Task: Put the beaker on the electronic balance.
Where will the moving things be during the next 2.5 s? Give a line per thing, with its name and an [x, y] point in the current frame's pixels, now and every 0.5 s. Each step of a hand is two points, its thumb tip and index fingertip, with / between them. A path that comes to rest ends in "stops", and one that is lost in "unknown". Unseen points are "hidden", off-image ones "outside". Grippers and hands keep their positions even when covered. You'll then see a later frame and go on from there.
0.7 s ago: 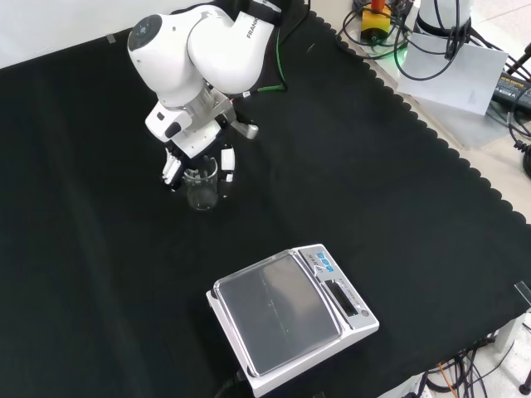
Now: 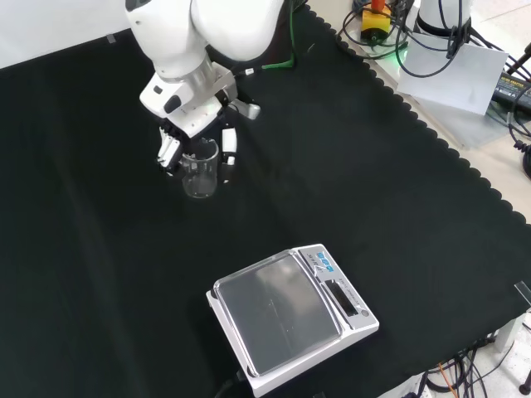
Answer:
clear glass beaker: [199, 169] [232, 192] [261, 235] [284, 276] [283, 287] [289, 285]
five-fingered robot hand: [225, 180]/[180, 174] [258, 200]/[212, 201] [287, 238]/[242, 249] [310, 274]/[268, 294] [310, 290]/[259, 312] [322, 285]/[257, 325]

